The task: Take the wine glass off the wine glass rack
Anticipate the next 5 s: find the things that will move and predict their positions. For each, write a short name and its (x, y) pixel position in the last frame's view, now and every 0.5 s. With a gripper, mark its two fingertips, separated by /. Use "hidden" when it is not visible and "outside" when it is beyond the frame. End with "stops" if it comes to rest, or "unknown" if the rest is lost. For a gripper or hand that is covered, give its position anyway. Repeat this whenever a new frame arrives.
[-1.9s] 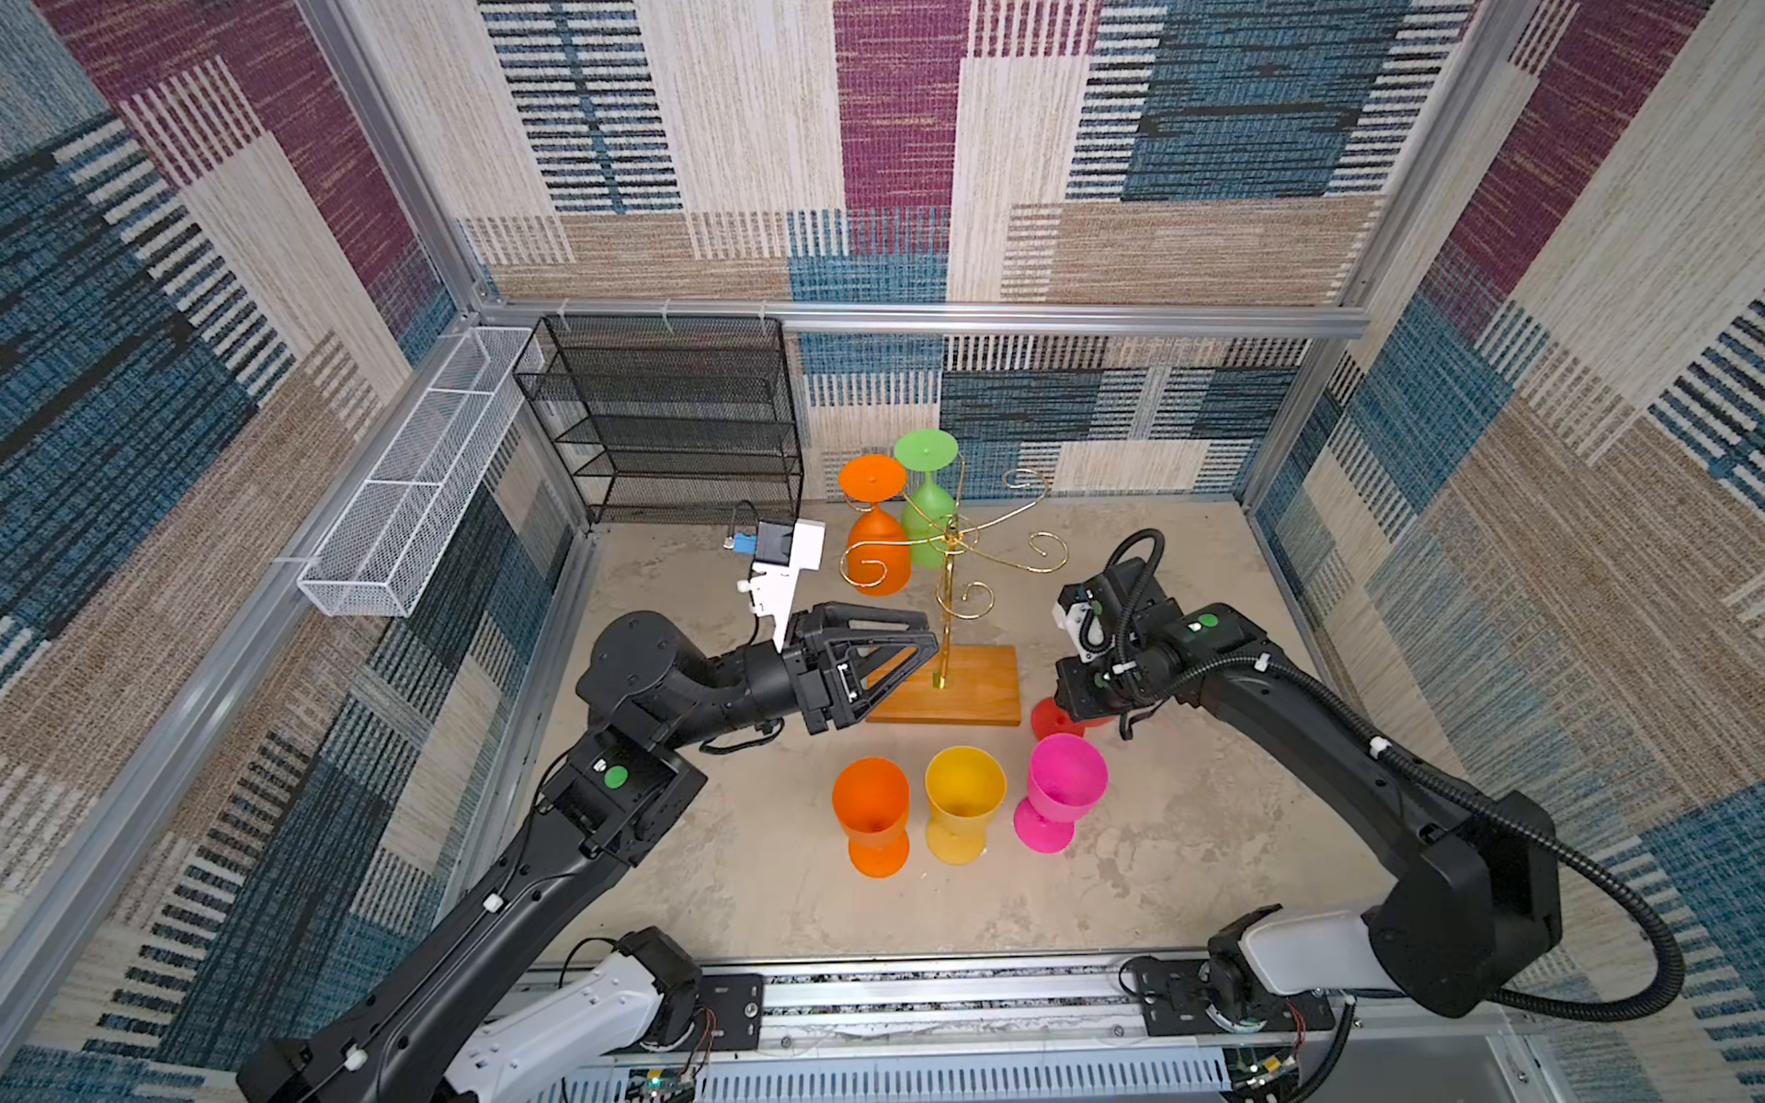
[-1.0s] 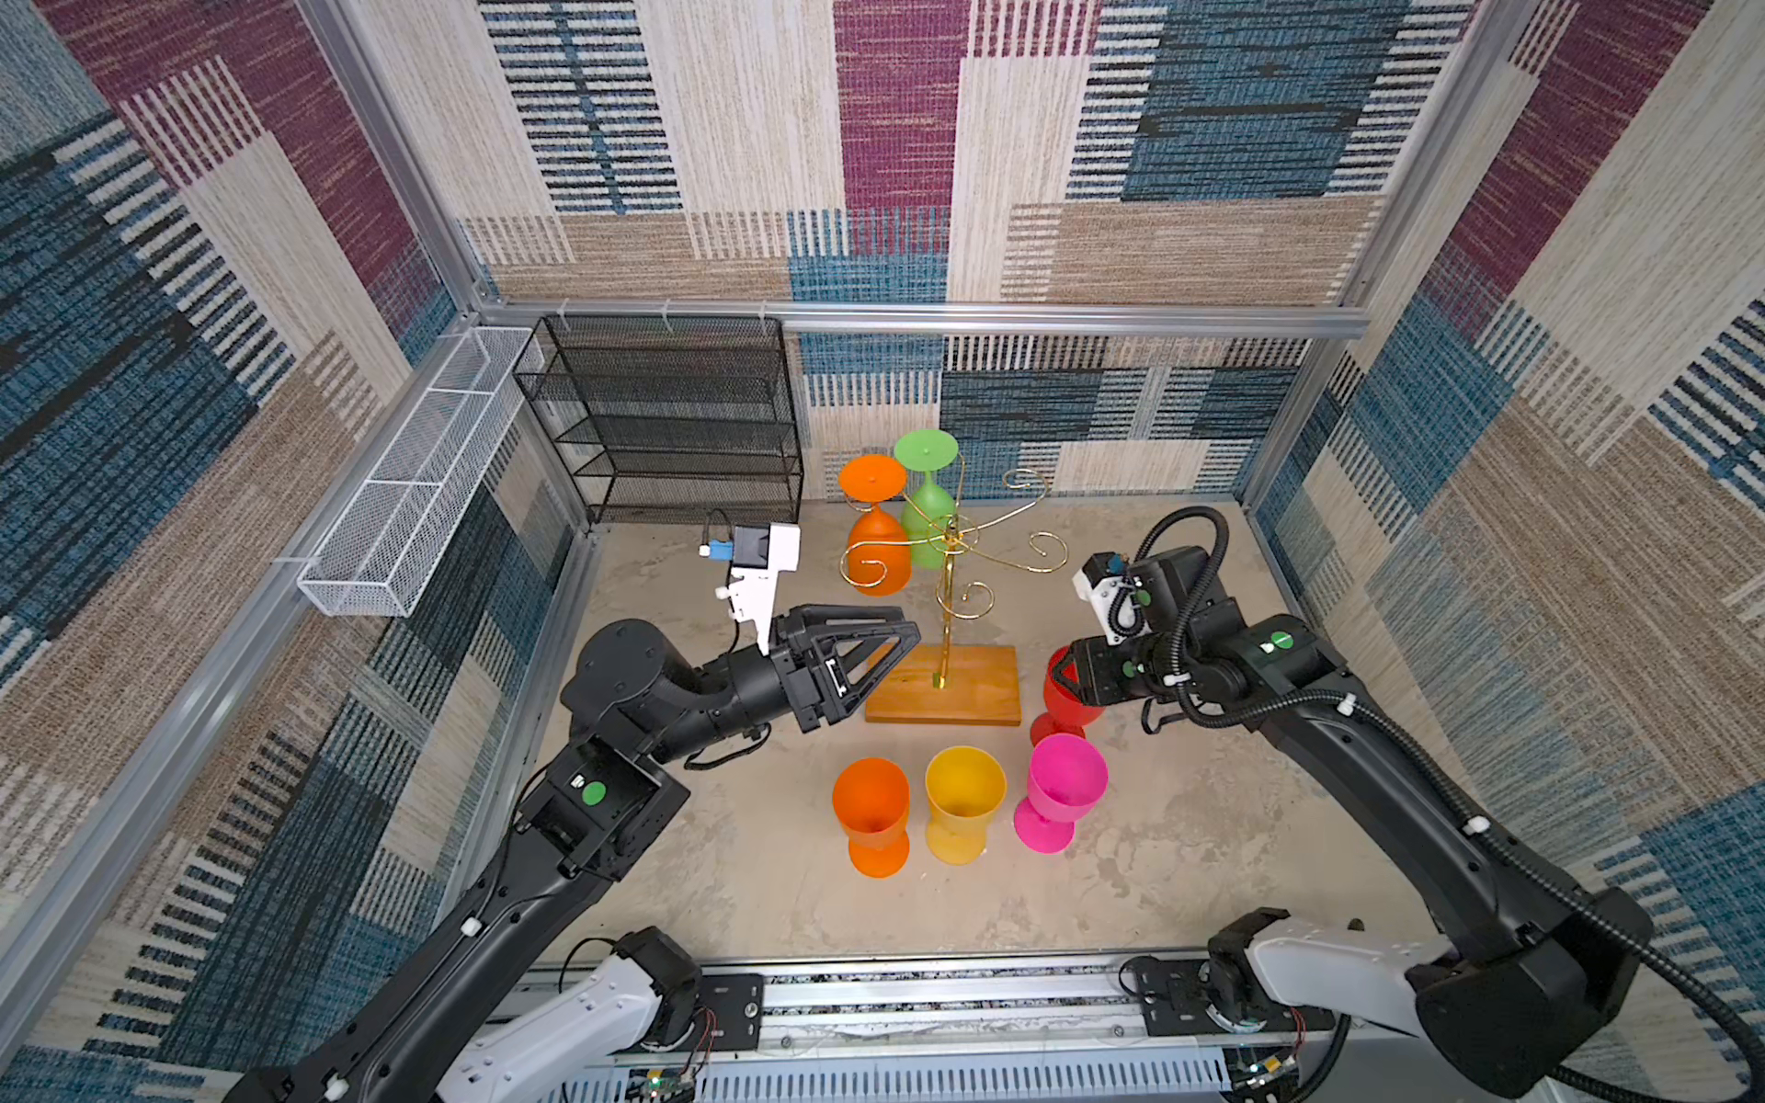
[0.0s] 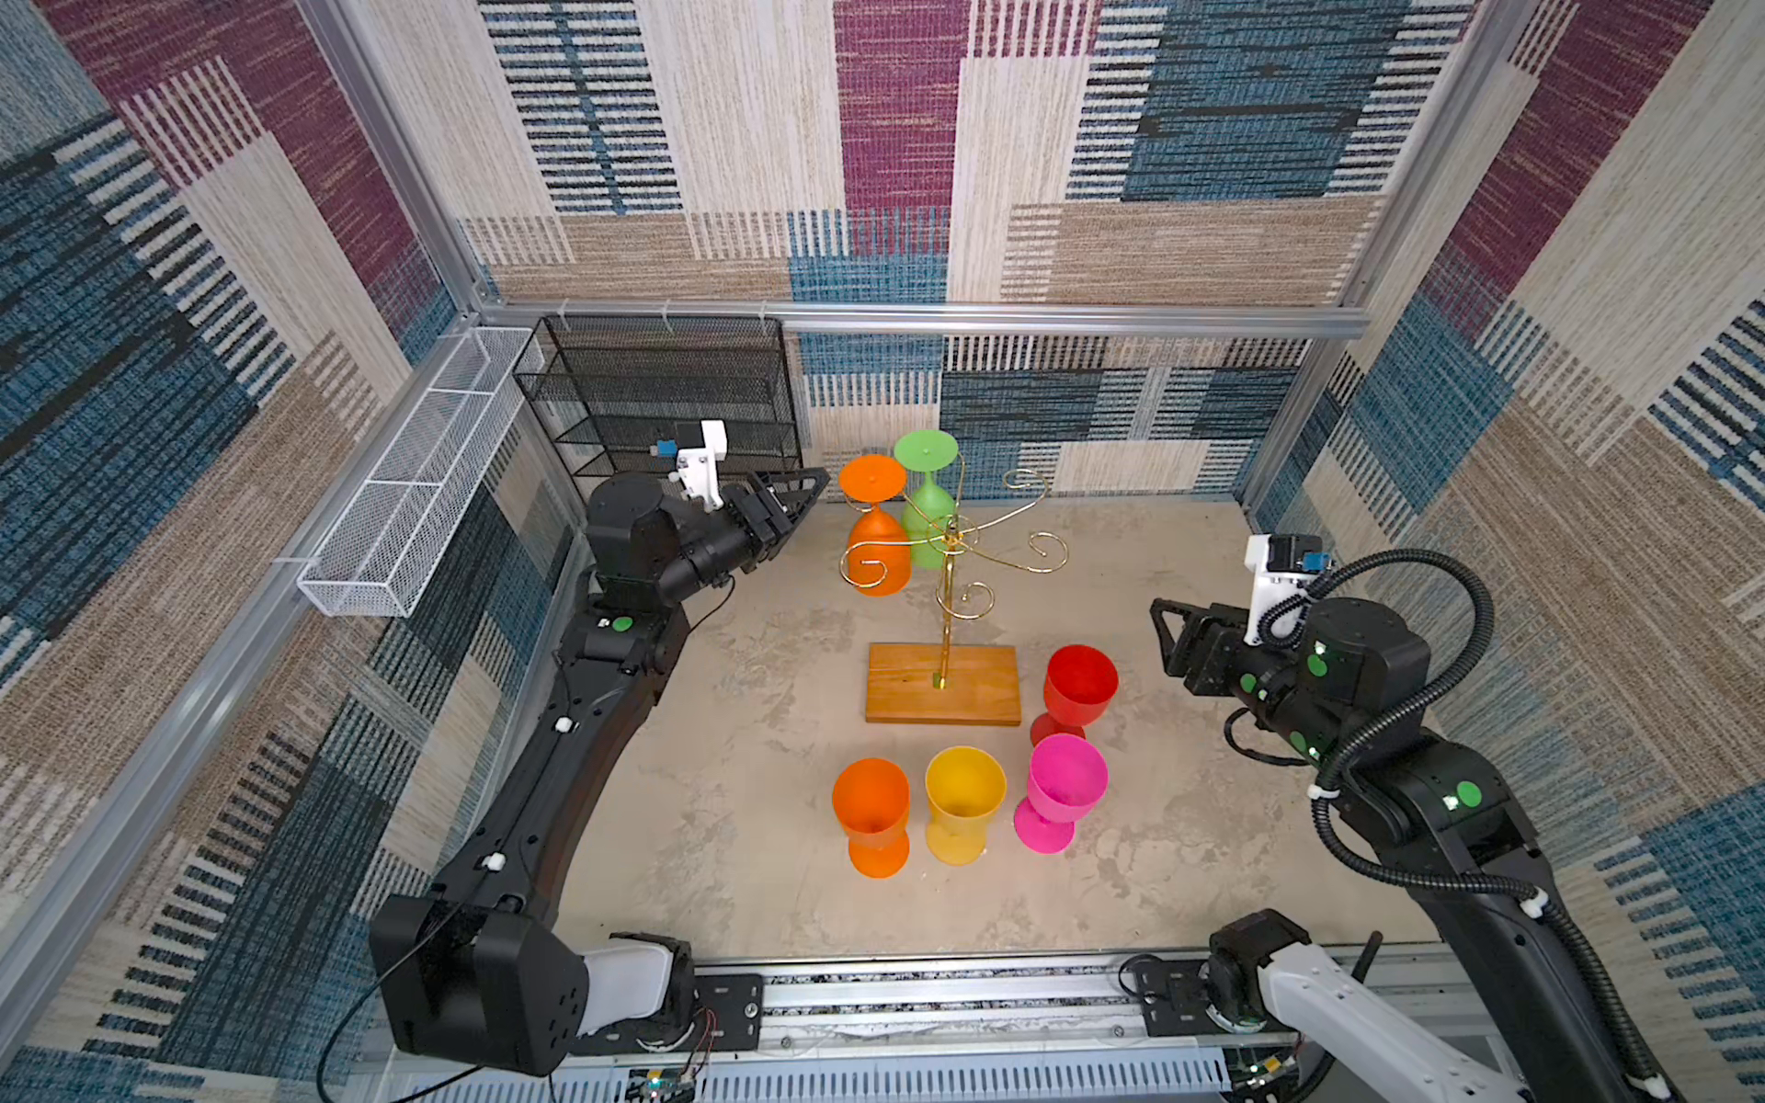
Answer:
orange wine glass: (877, 529) (877, 529) (877, 529) (877, 529) (877, 525) (876, 516) (874, 505) (876, 507) (876, 512) (863, 528) (813, 540)
robot's left gripper: (812, 495)/(825, 475) (828, 494)/(844, 475) (836, 476)/(848, 461) (844, 475)/(852, 465) (847, 474)/(851, 468) (849, 471)/(850, 469) (845, 464)/(846, 463) (850, 465)/(851, 464) (851, 471)/(852, 470) (851, 491)/(851, 490) (783, 505)/(784, 504)

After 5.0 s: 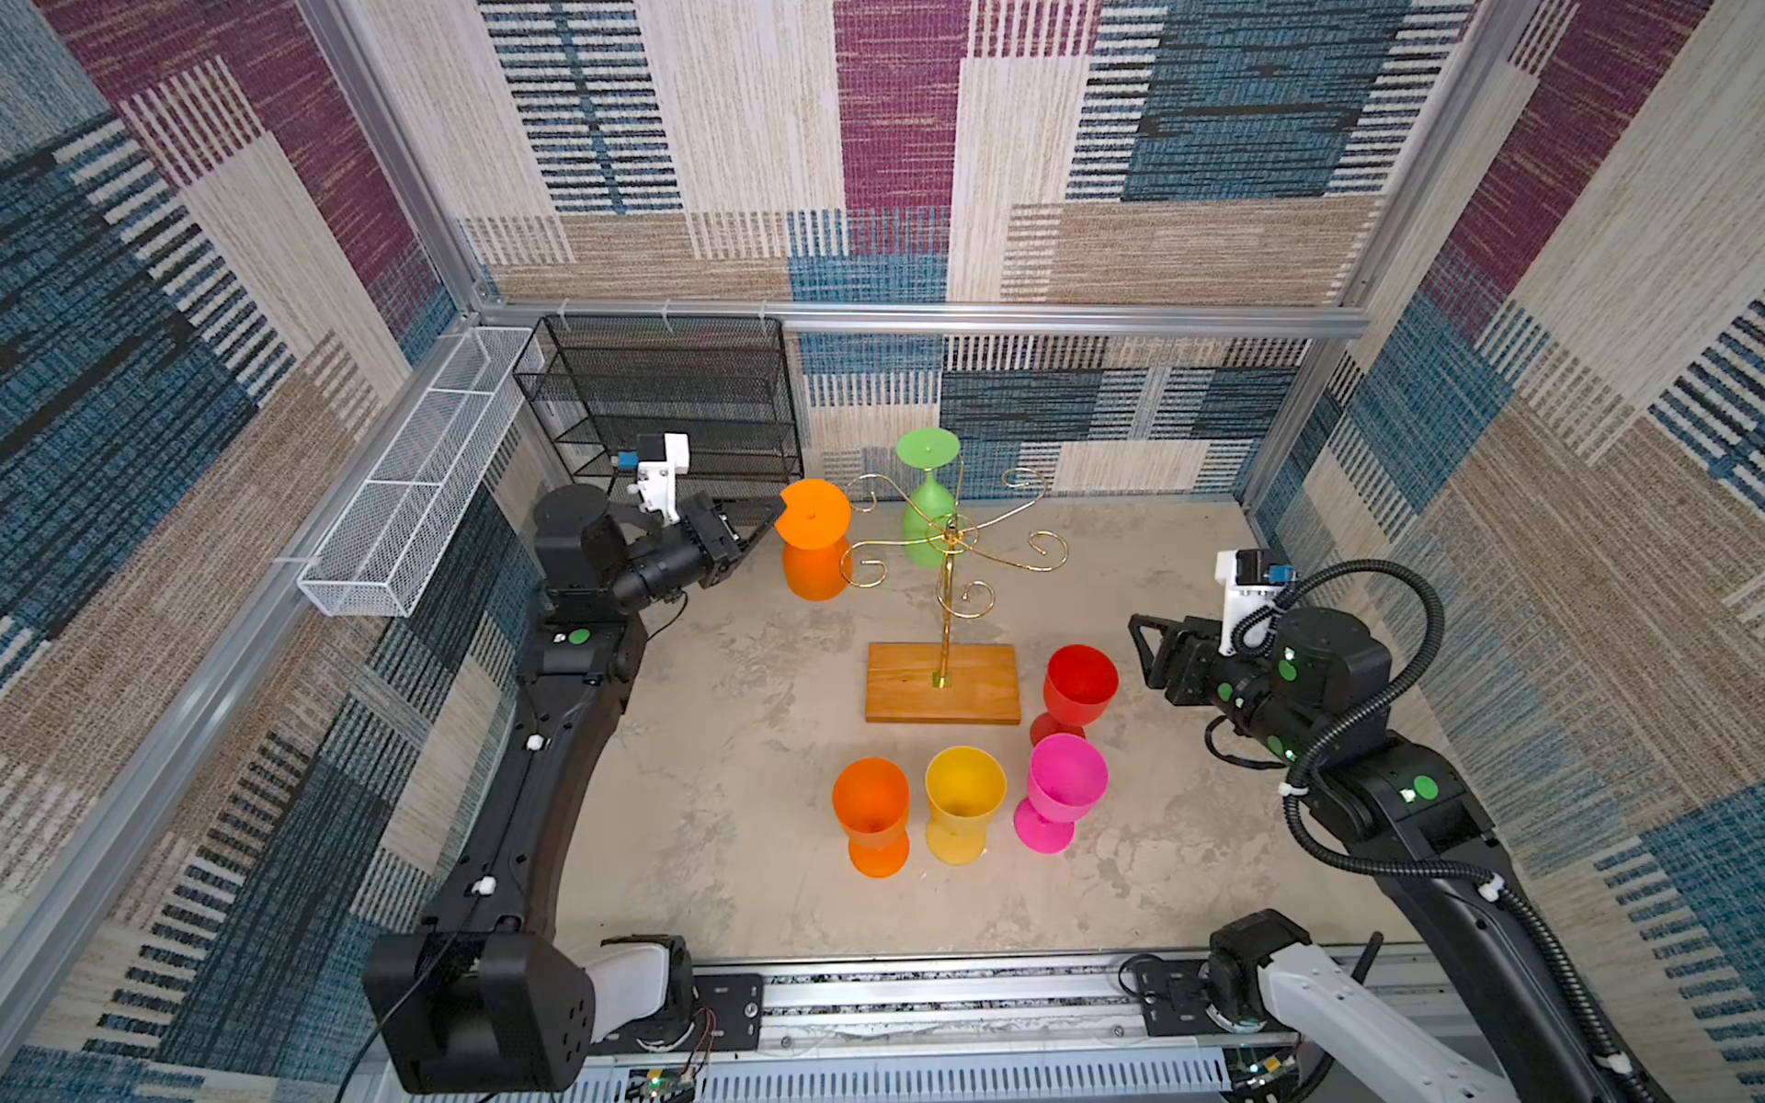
orange wine glass: (813, 540) (822, 504) (890, 483) (989, 481) (1001, 478) (1004, 468) (1022, 473) (1057, 485) (1075, 495) (1083, 501) (1124, 482)
robot's left gripper: (783, 505)/(784, 504) (714, 476)/(715, 475) (852, 471)/(851, 472) (899, 460)/(898, 461) (909, 453)/(907, 452) (907, 444)/(904, 444) (921, 445)/(919, 444) (965, 451)/(963, 450) (974, 454)/(972, 454) stops
robot's right gripper: (1133, 620)/(1184, 622) (1145, 594)/(1189, 589) (1080, 577)/(1098, 552) (1105, 579)/(1101, 543) (1083, 530)/(1067, 515) (1103, 533)/(1087, 519) (1122, 537)/(1103, 512) (1125, 547)/(1109, 514) (1133, 555)/(1123, 527) (1134, 553)/(1130, 538) (1137, 559)/(1137, 556)

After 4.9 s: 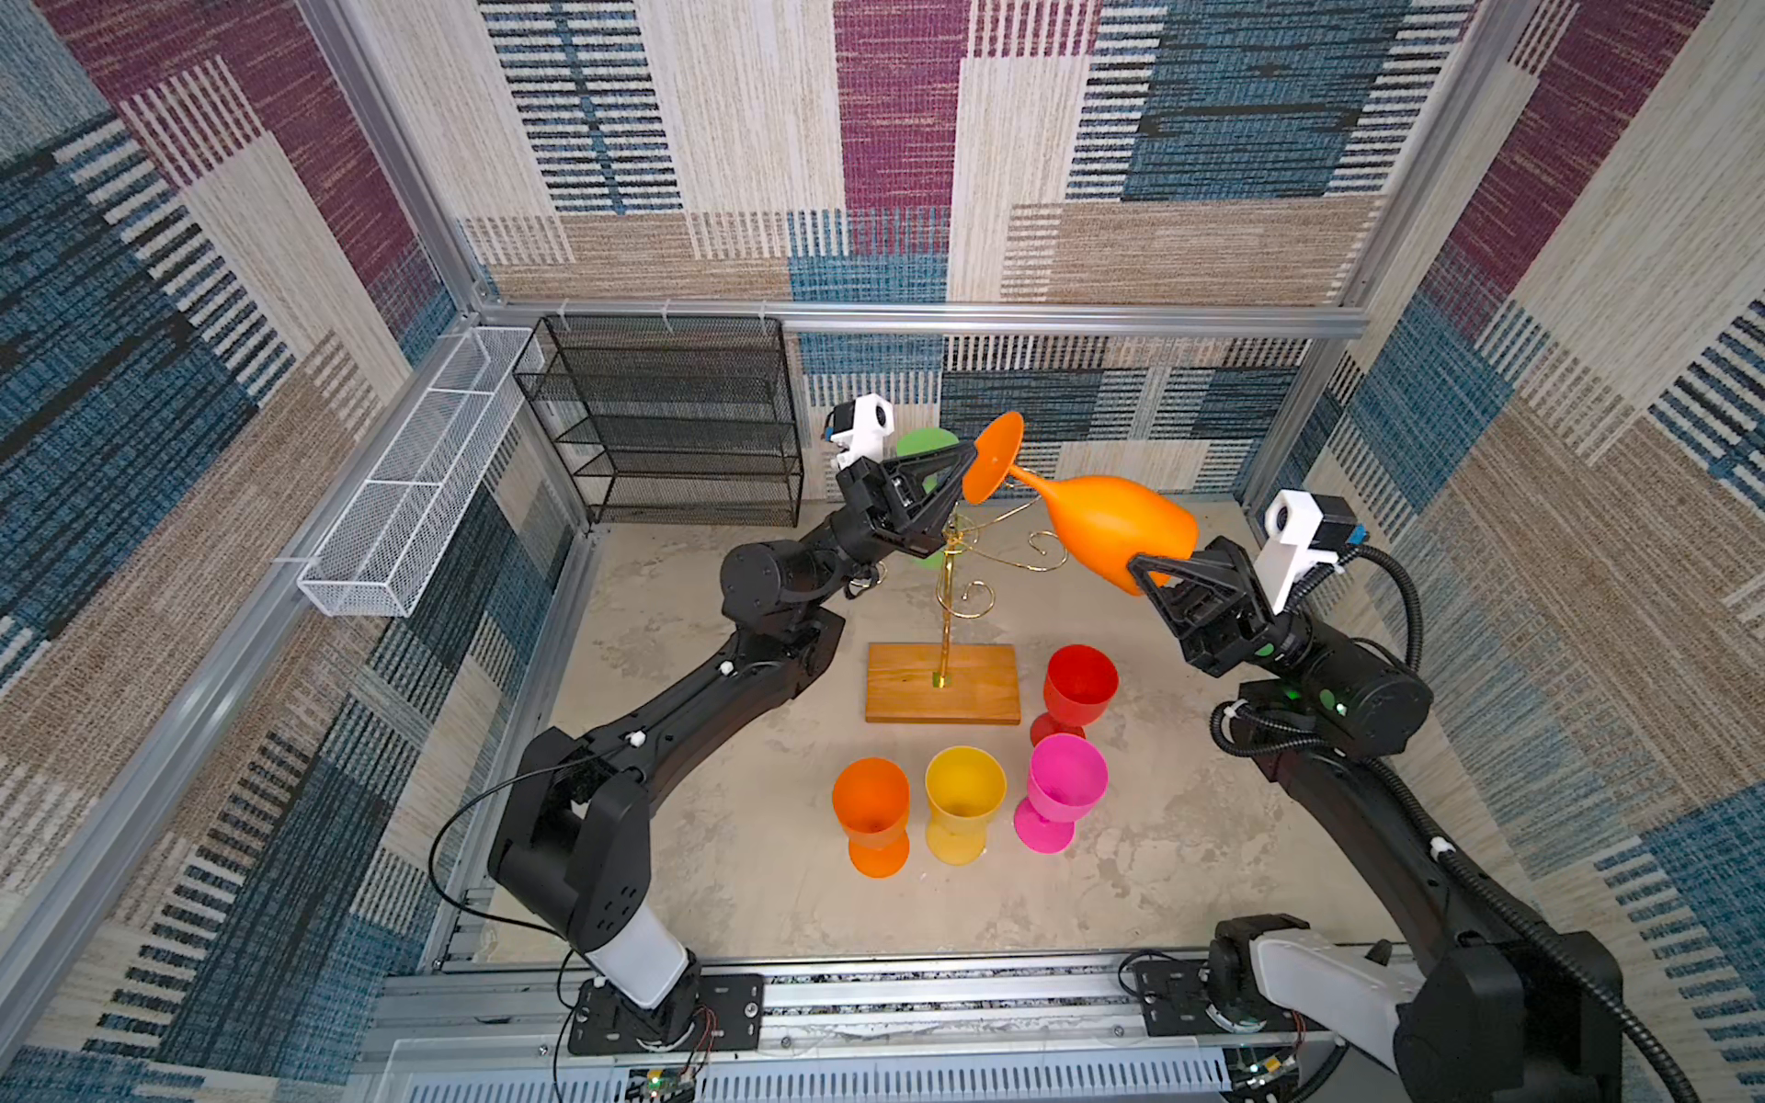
orange wine glass: (1098, 513) (1198, 397) (1207, 435) (1159, 544) (1124, 592) (1106, 615) stops
robot's left gripper: (977, 453)/(975, 451) (987, 470)/(961, 456) (988, 481)/(962, 476) (962, 518)/(957, 528) (969, 534)/(968, 543) (979, 534)/(975, 540) (980, 534)/(976, 539) (981, 537)/(977, 542) (985, 540)/(982, 544) (986, 539)/(983, 542) (883, 436)/(899, 429)
robot's right gripper: (1135, 556)/(1134, 554) (1194, 474)/(1195, 472) (1195, 442)/(1197, 443) (1139, 544)/(1141, 544) (1101, 597)/(1103, 597) (1091, 622)/(1093, 622) (1083, 630)/(1085, 630) (1080, 630)/(1082, 629) (1072, 620)/(1088, 618) (1079, 586)/(1101, 583) (1121, 558)/(1156, 556)

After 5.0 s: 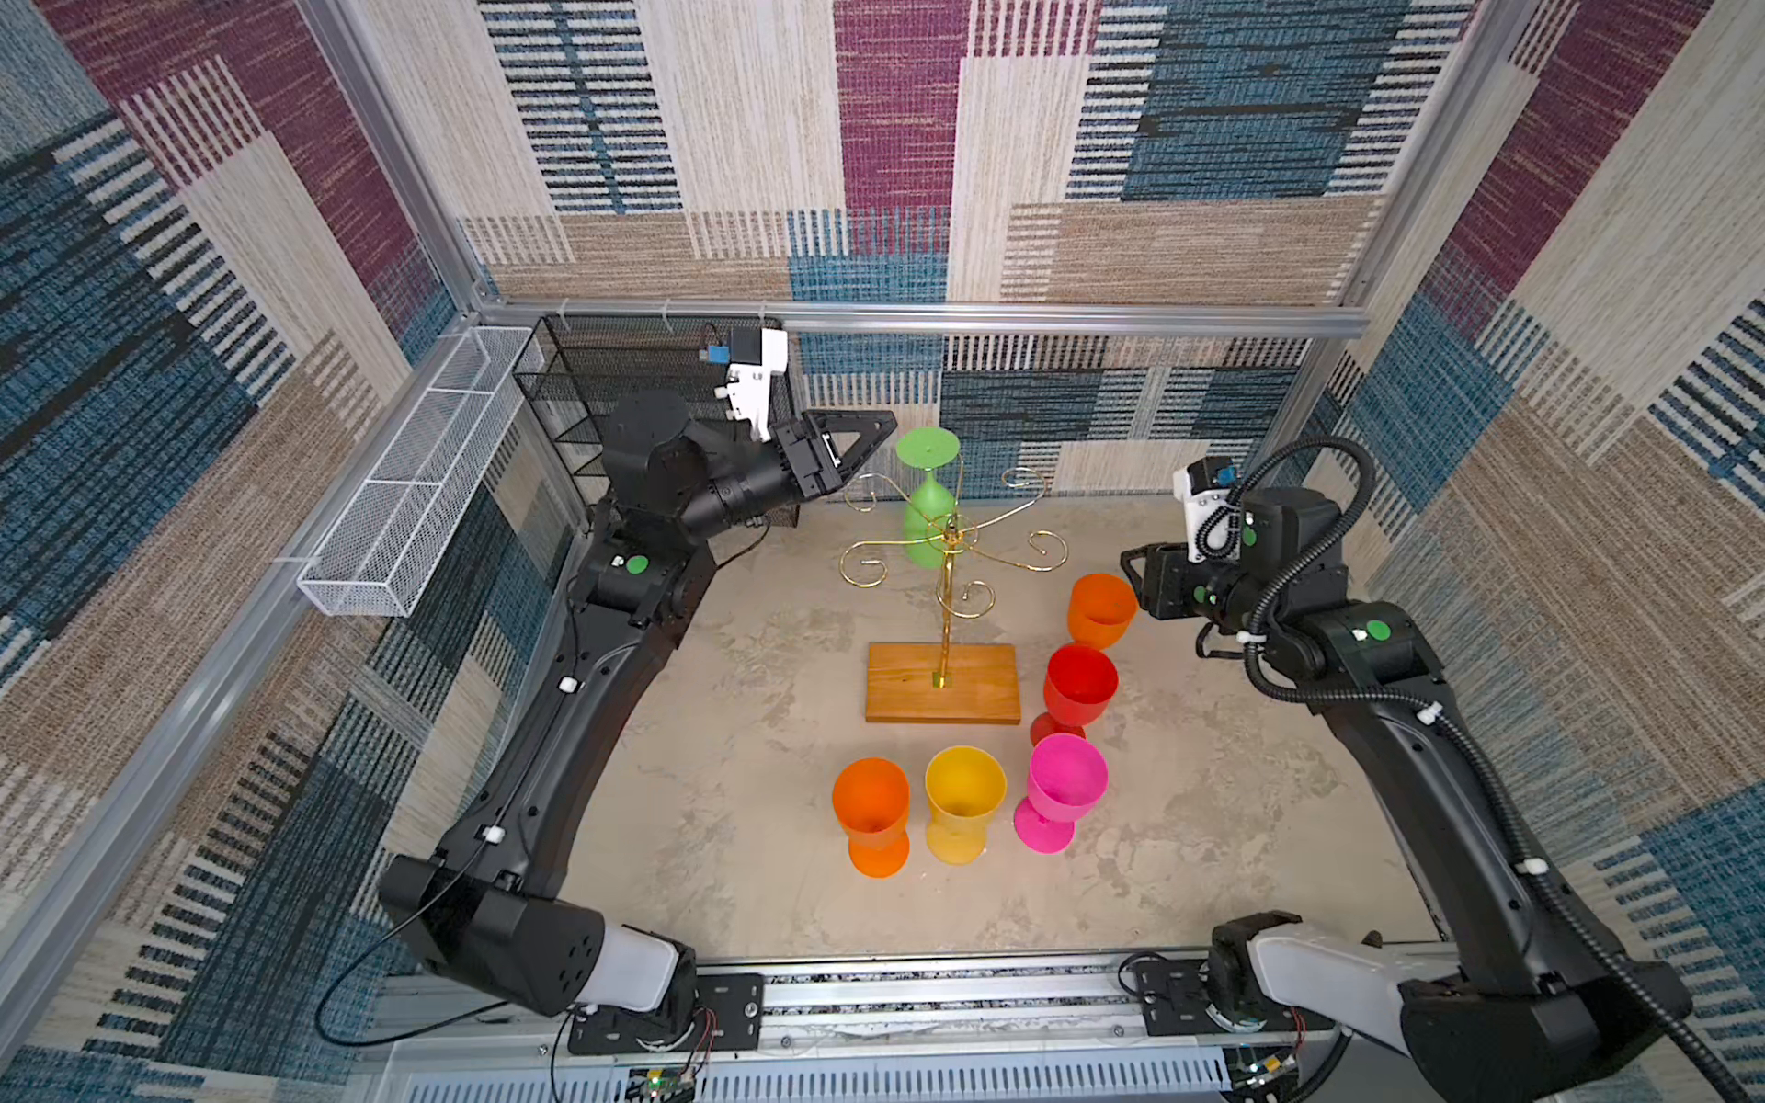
green wine glass: (929, 499) (929, 499) (929, 499) (929, 499) (929, 498) (931, 489) (933, 472) stops
robot's left gripper: (878, 430)/(896, 422) (869, 408)/(890, 398) (882, 445)/(901, 434) (898, 450)/(914, 440) (904, 448)/(915, 440) (910, 446)/(914, 443) (915, 432)/(916, 431) stops

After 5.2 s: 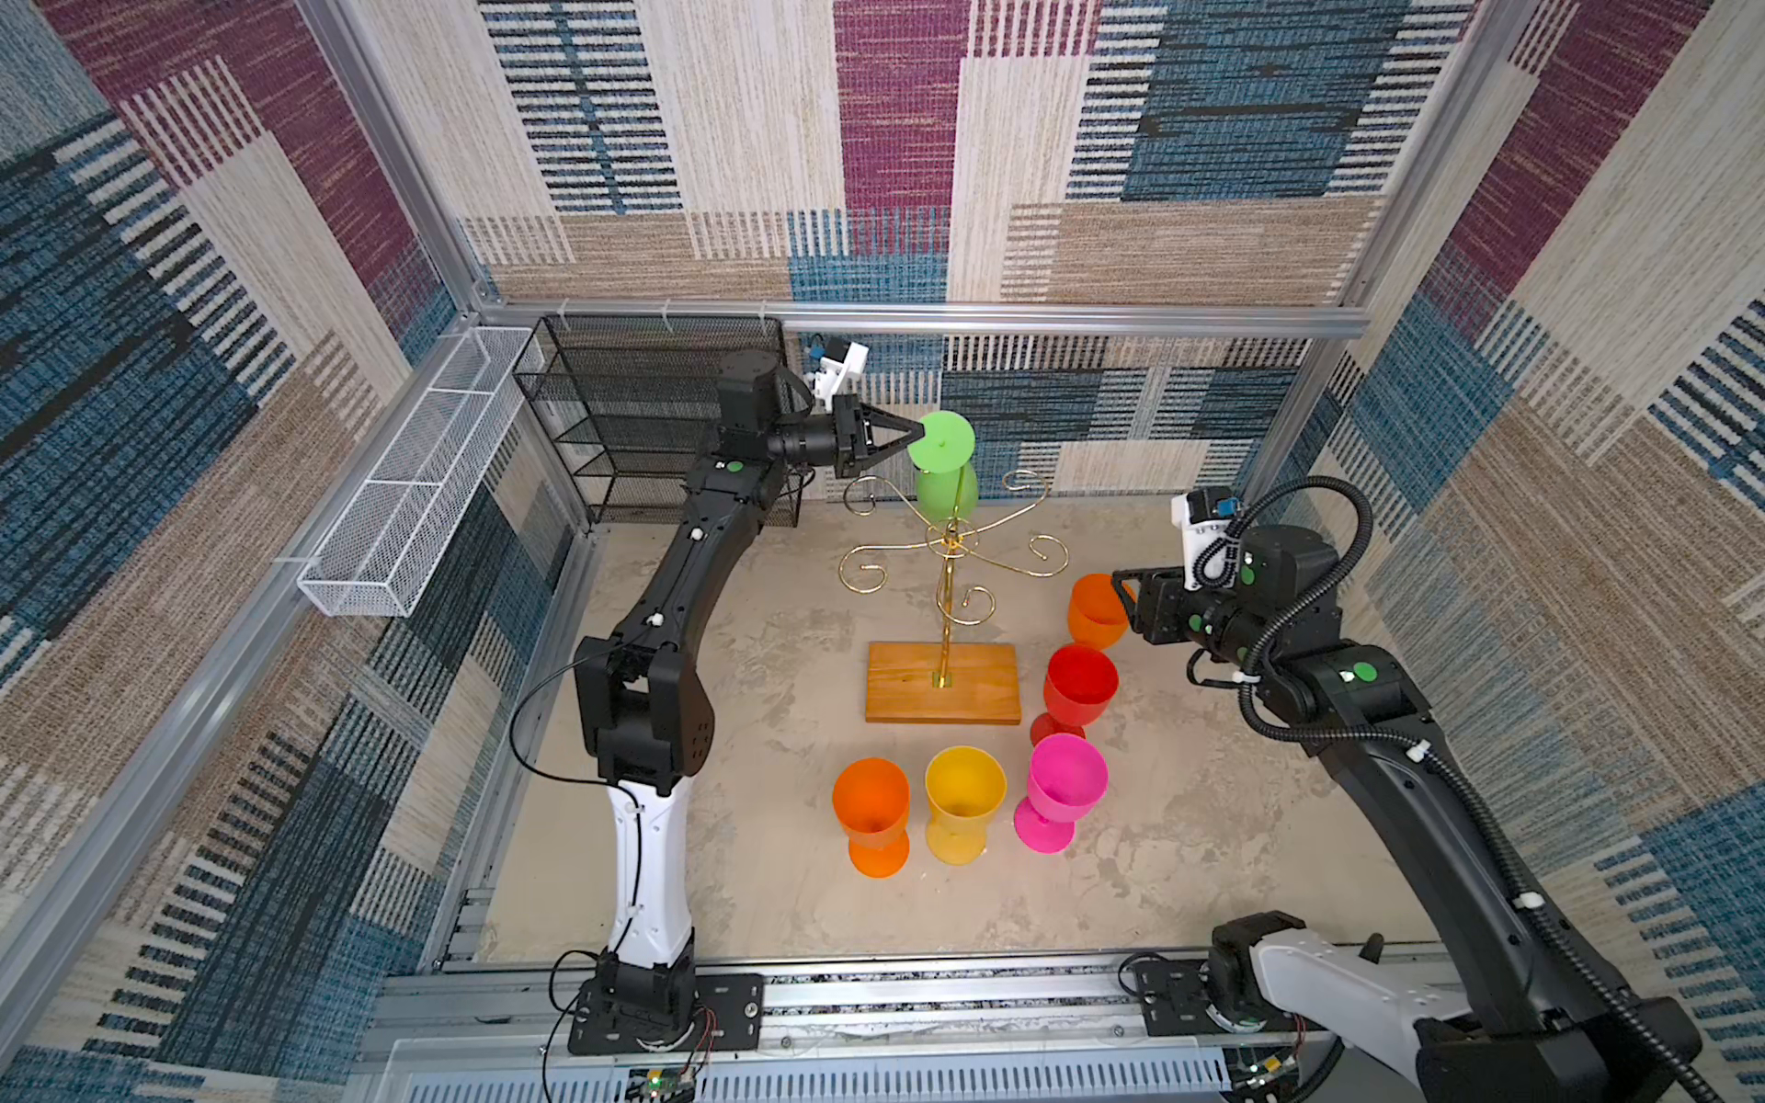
green wine glass: (943, 469) (954, 474) (945, 474) (937, 472) (913, 476) (885, 483) (813, 425) (818, 395) (892, 437) (999, 512) (1034, 530)
robot's left gripper: (924, 432)/(924, 431) (935, 437)/(935, 436) (924, 441)/(925, 440) (914, 435)/(914, 434) (898, 448)/(898, 447) (862, 446)/(862, 446) (778, 397)/(778, 396) (765, 366)/(765, 365) (848, 417)/(849, 418) (953, 493)/(952, 494) (982, 522)/(982, 523)
robot's right gripper: (1114, 577)/(1150, 575) (1114, 579)/(1149, 577) (1113, 579)/(1149, 577) (1112, 579)/(1148, 577) (1112, 579)/(1148, 577) (1111, 582)/(1146, 579) (1113, 581)/(1148, 579) (1115, 578)/(1150, 576) (1135, 552)/(1165, 546) (1119, 562)/(1128, 542) (1127, 559)/(1118, 538)

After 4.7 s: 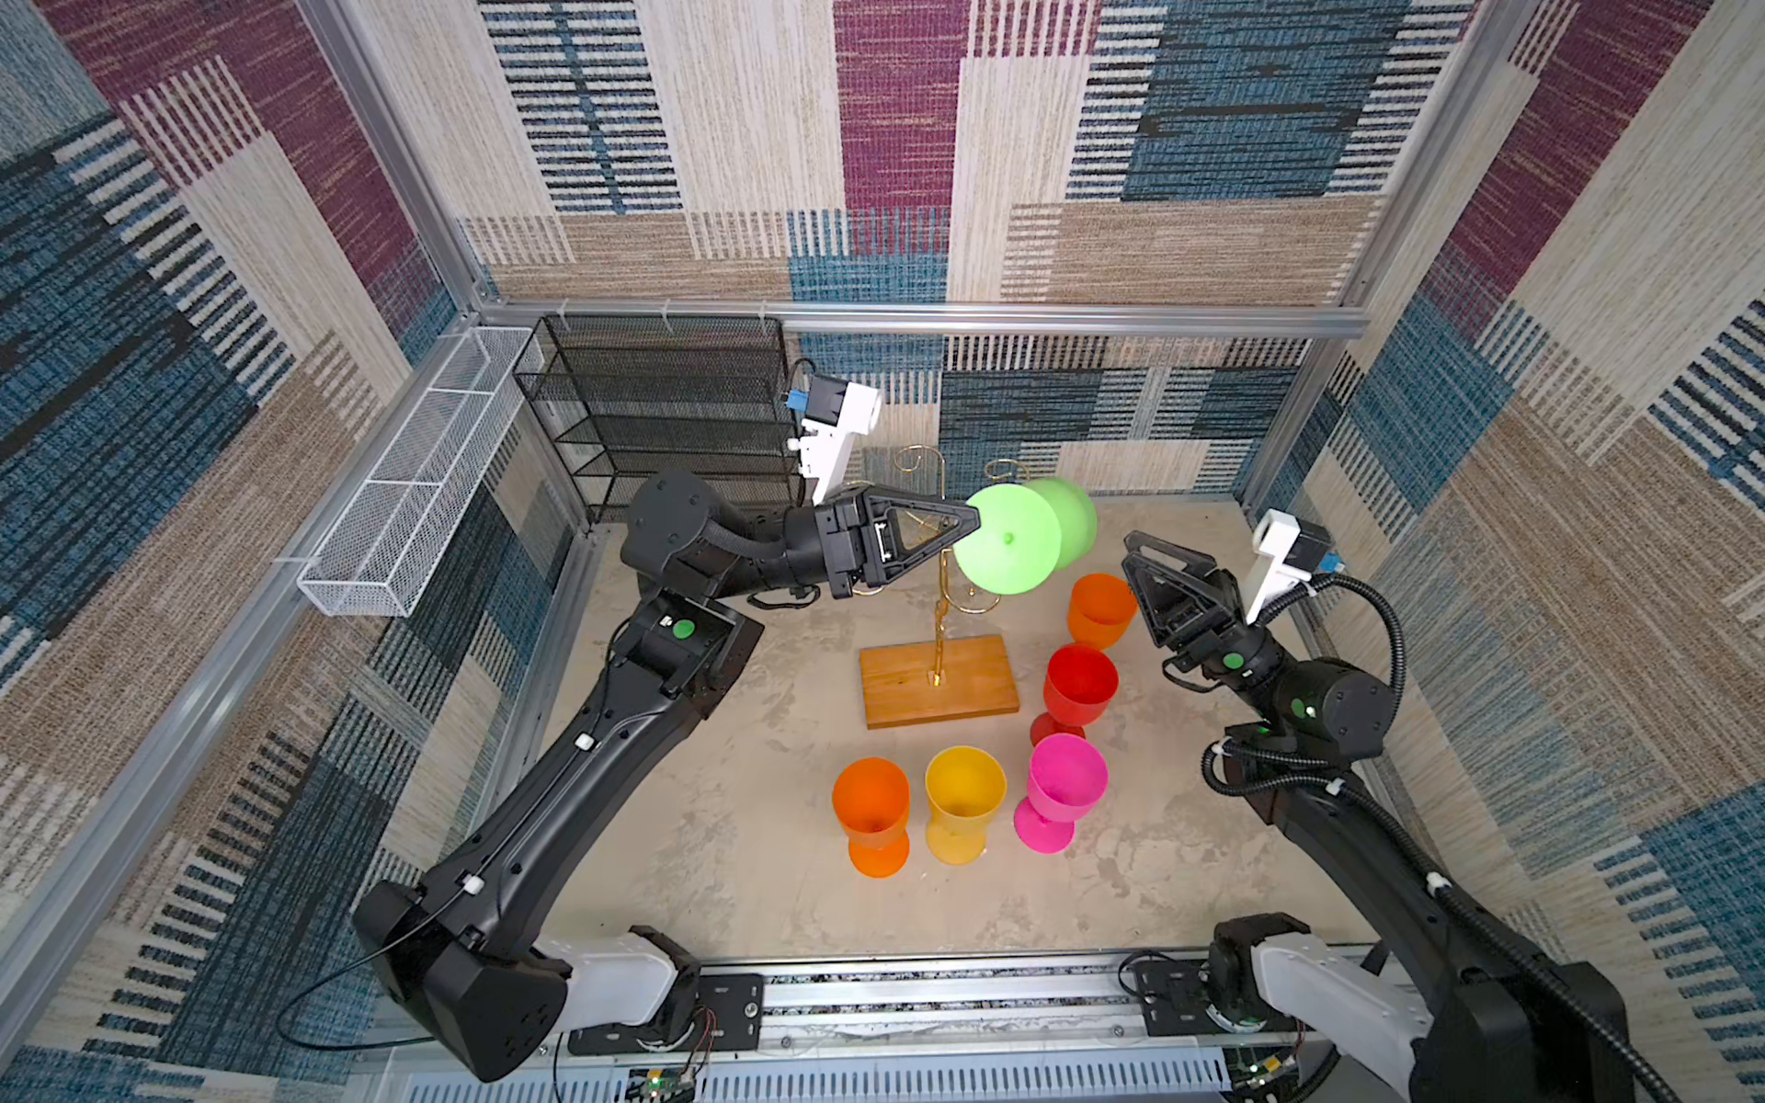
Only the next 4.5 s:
green wine glass: (1026, 532) (1039, 528) (1052, 524) (1076, 524) (1095, 527) (1114, 525) (1133, 524) (1160, 484) stops
robot's left gripper: (976, 517)/(975, 518) (986, 516)/(986, 518) (998, 507)/(997, 508) (1007, 496)/(1006, 496) (1011, 480)/(1010, 480) (1008, 474)/(1006, 474) (1015, 487)/(1003, 482) (1005, 511)/(992, 514) (974, 549)/(974, 565) (958, 583)/(960, 601)
robot's right gripper: (1129, 558)/(1130, 537) (1118, 560)/(1108, 541) (1110, 560)/(1097, 546) (1131, 585)/(1121, 559) (1137, 589)/(1131, 569) (1145, 593)/(1142, 581) (1154, 589)/(1153, 585) (1189, 467)/(1191, 466) (1184, 438)/(1186, 438) (1151, 482)/(1154, 482)

